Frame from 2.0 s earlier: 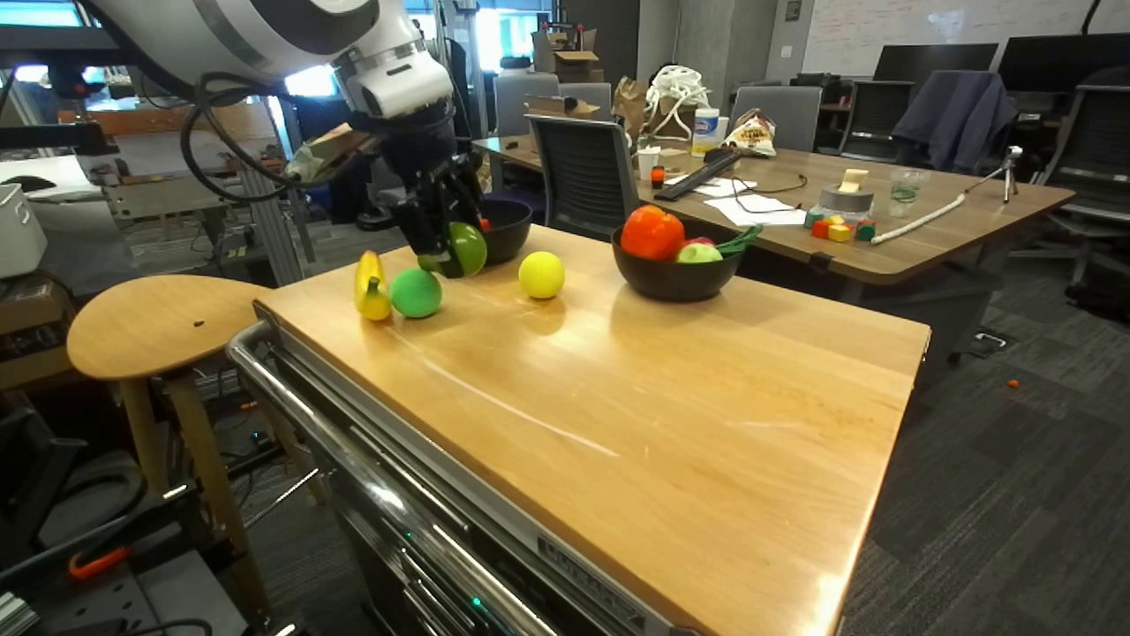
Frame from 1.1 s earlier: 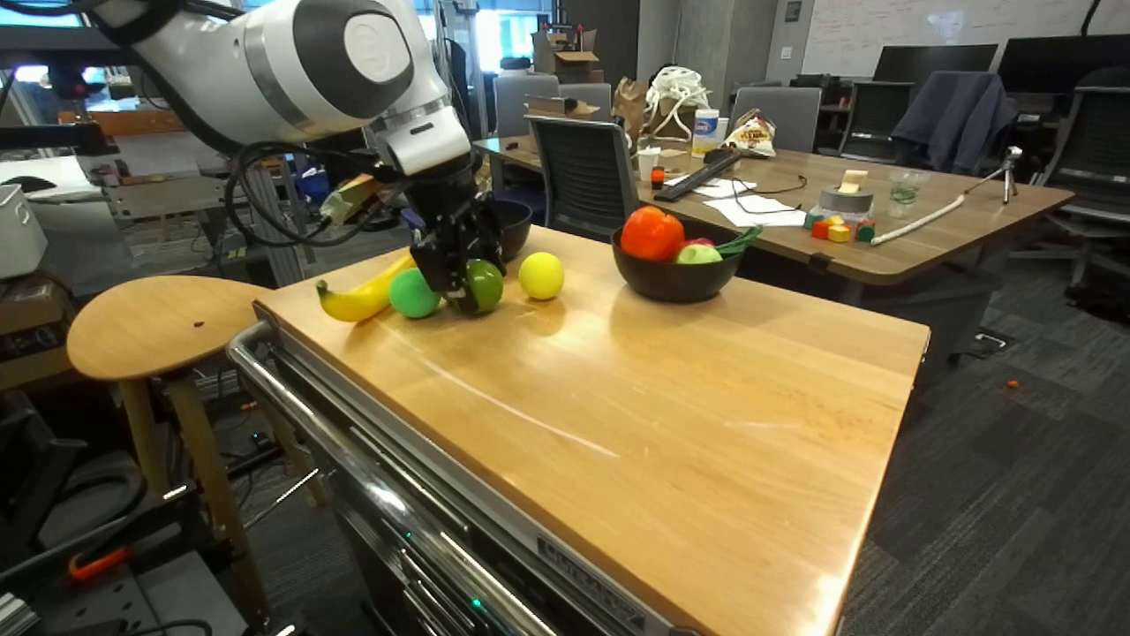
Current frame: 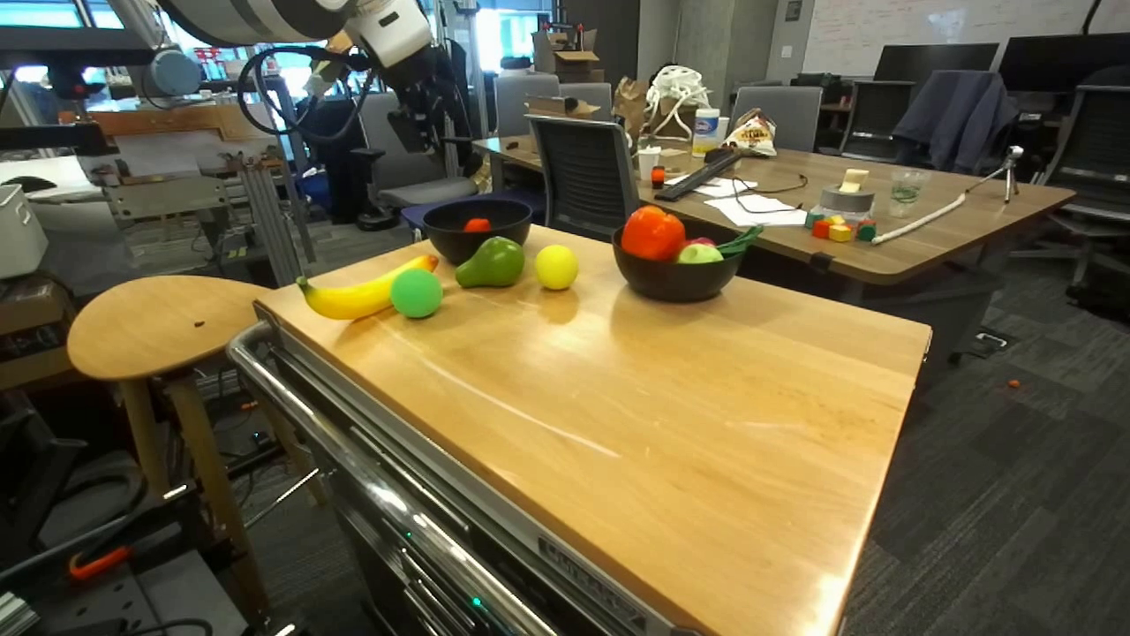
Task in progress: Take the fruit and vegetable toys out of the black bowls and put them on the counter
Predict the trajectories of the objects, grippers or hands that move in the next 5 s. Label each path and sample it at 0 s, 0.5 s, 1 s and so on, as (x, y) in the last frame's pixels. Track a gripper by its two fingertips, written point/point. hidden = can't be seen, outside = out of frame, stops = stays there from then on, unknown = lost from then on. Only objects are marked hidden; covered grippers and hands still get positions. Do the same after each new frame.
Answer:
red toy strawberry: (477, 231) (477, 231) (477, 231) (477, 231) hidden (456, 233) (457, 232) (458, 228) (460, 225) (463, 189) (464, 145)
gripper: (440, 160)/(456, 120) (451, 187)/(466, 157) (457, 214)/(472, 189) (471, 230)/(480, 213) (477, 247)/(483, 232) (472, 253)/(479, 237) (473, 248)/(482, 226) (459, 245)/(471, 223) (458, 240)/(467, 225) (462, 221)/(469, 206) (465, 155)/(468, 140)

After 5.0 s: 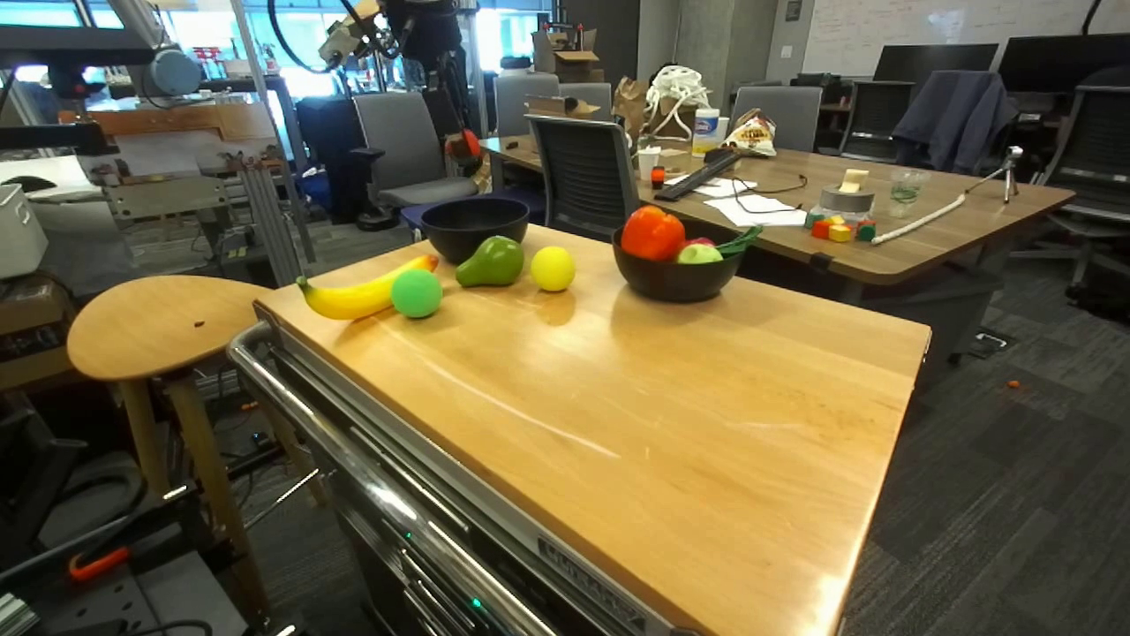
red toy strawberry: (464, 145) (472, 216) (473, 256) (472, 288) (470, 316) stops
gripper: (465, 155)/(468, 140) (471, 228)/(477, 211) (482, 270)/(487, 252) (486, 316)/(489, 294) (527, 235)/(528, 202) (536, 211)/(538, 177) (546, 156)/(549, 122) (623, 210)/(635, 177) (641, 226)/(657, 194) (645, 251)/(670, 224) (646, 254)/(671, 233)

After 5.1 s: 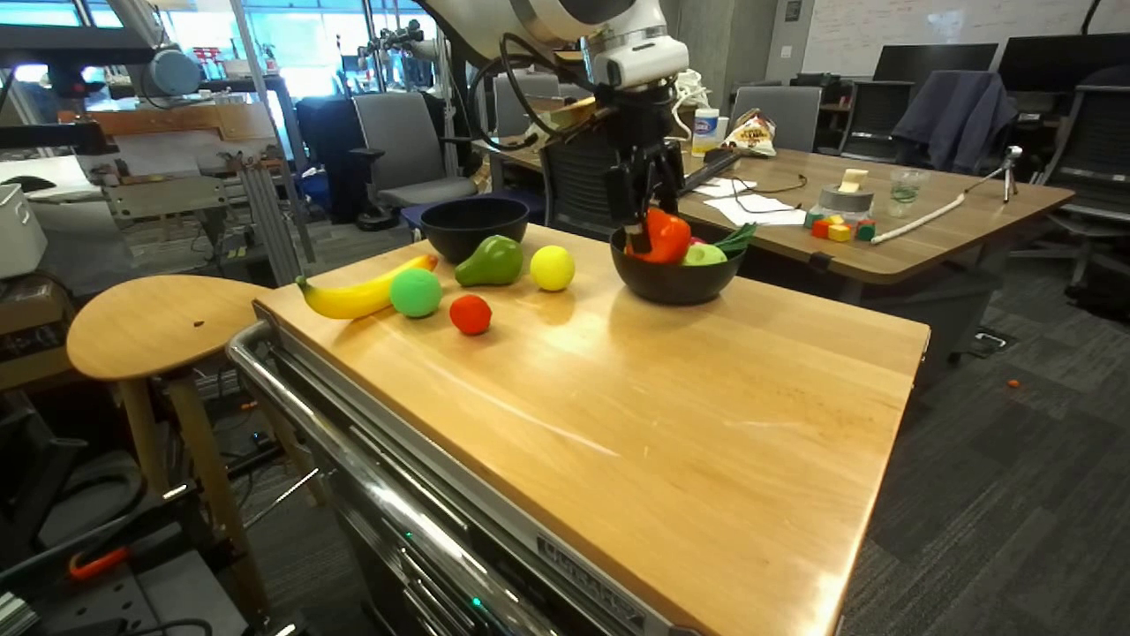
red-orange toy bell pepper: (659, 240) (670, 164) (623, 100) (595, 175) (593, 262) (634, 325) (630, 359) (594, 358) (586, 361) (592, 369) (599, 377)
gripper: (646, 252)/(671, 232) (658, 176)/(687, 153) (618, 100)/(650, 75) (566, 176)/(593, 158) (585, 271)/(609, 255) (585, 300)/(617, 284) (590, 247)/(626, 233) (588, 208)/(627, 193) (581, 208)/(614, 204) (572, 130)/(591, 136) (673, 180)/(678, 154)

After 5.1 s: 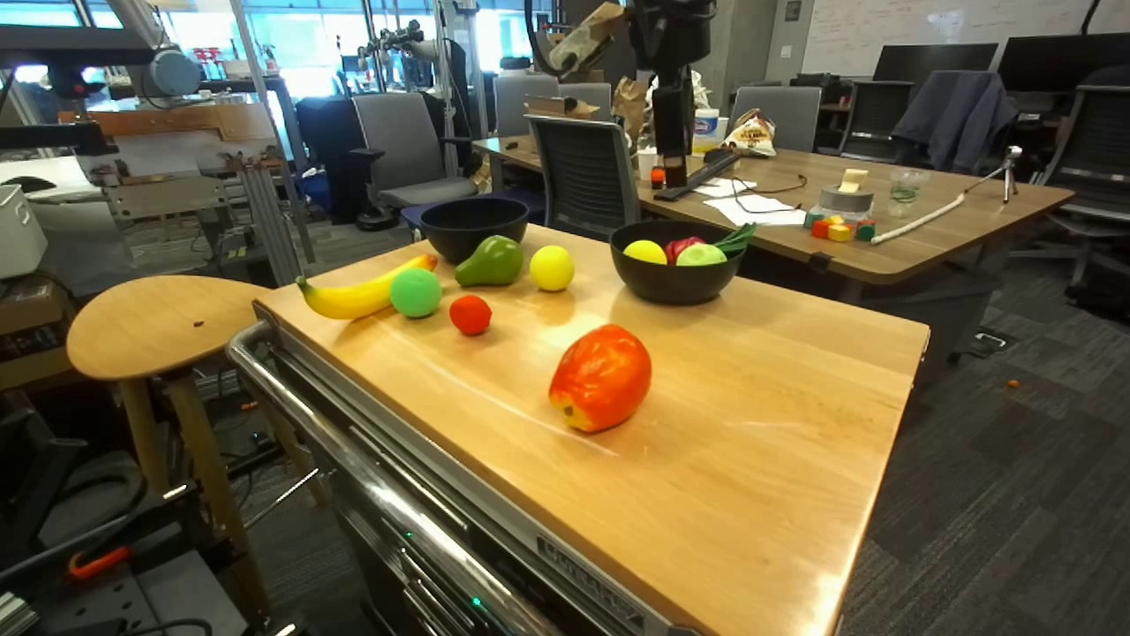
round yellow toy fruit: (646, 261) (646, 261) (646, 261) (647, 261) (651, 256) (655, 251) (686, 242) (788, 221) (772, 291) (742, 328) (736, 334)
gripper: (678, 186)/(683, 157) (676, 214)/(684, 184) (678, 247)/(686, 213) (657, 273)/(668, 239) (652, 278)/(660, 251) (654, 278)/(658, 260) (685, 244)/(691, 225) (802, 224)/(813, 195) (784, 324)/(797, 296) (746, 362)/(759, 332) (737, 271)/(749, 219)

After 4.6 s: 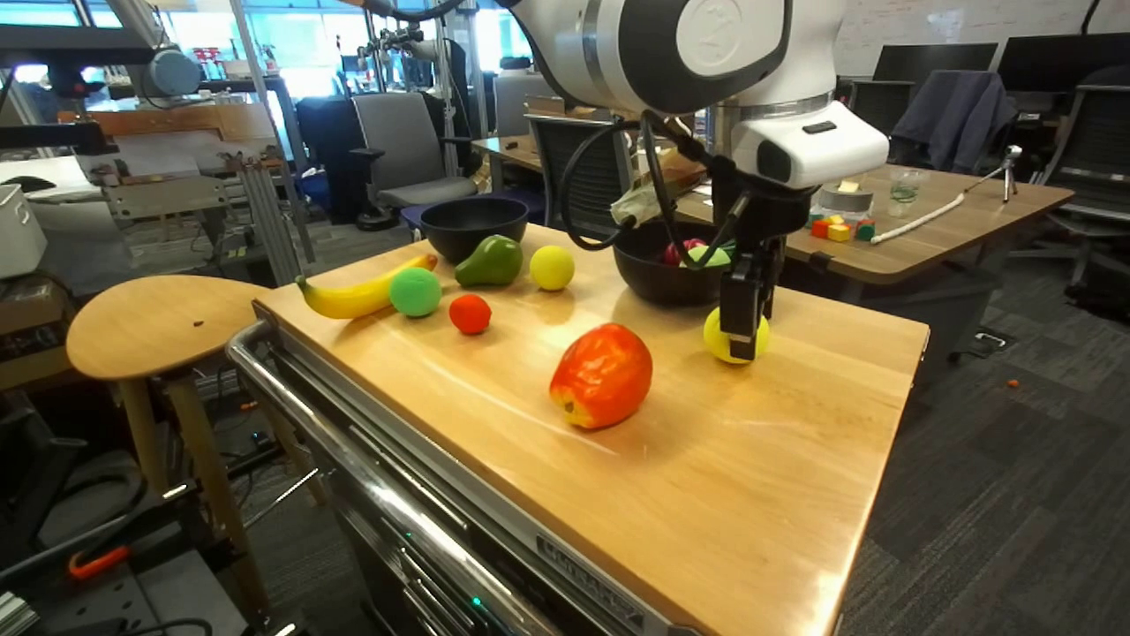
light green toy vegetable: (704, 265) (704, 265) (704, 265) (704, 265) (704, 265) (706, 263) (705, 243) (659, 231) (607, 220) (600, 270) (619, 311)
gripper: (744, 359)/(759, 323) (724, 241)/(735, 188) (663, 216)/(684, 164) (657, 260)/(686, 218) (675, 281)/(706, 245) (687, 284)/(709, 260) (688, 263)/(702, 247) (655, 199)/(661, 192) (599, 224)/(603, 220) (594, 284)/(598, 279) (626, 268)/(632, 242)

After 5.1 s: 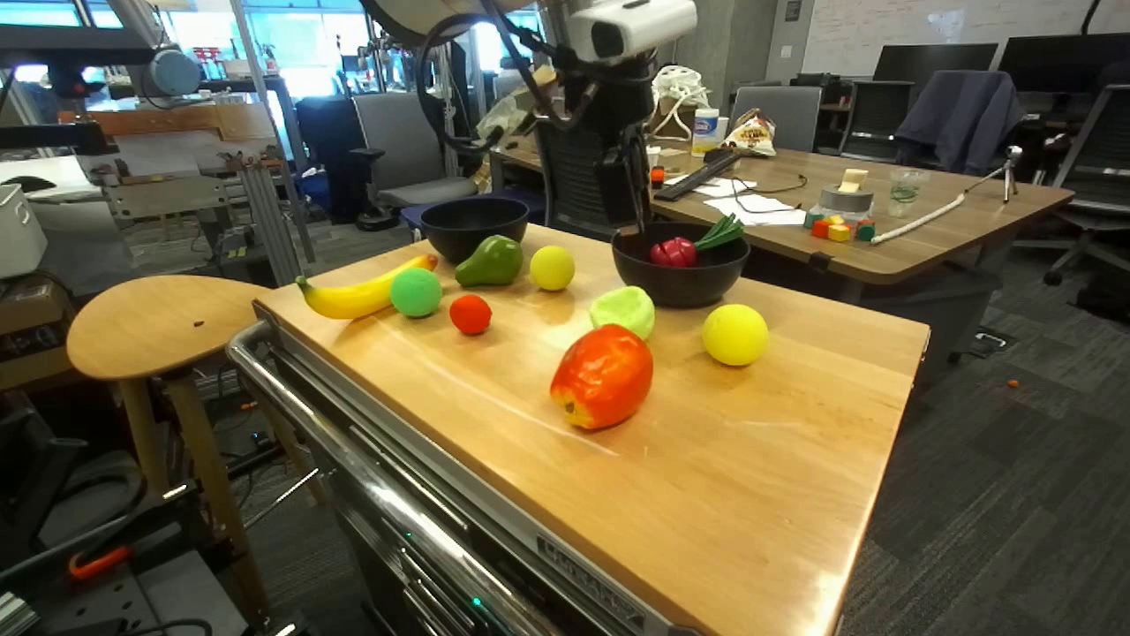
purple-red toy beet with green leaves: (689, 249) (689, 249) (689, 249) (689, 249) (689, 249) (690, 249) (684, 246) (678, 242) (685, 242) (699, 228) (648, 247)
gripper: (637, 254)/(642, 224) (706, 200)/(705, 149) (713, 224)/(715, 168) (701, 231)/(704, 172) (691, 251)/(695, 201) (710, 253)/(712, 231) (708, 250)/(710, 229) (695, 219)/(696, 212) (703, 217)/(703, 214) (689, 184)/(689, 182) (679, 112)/(679, 110)

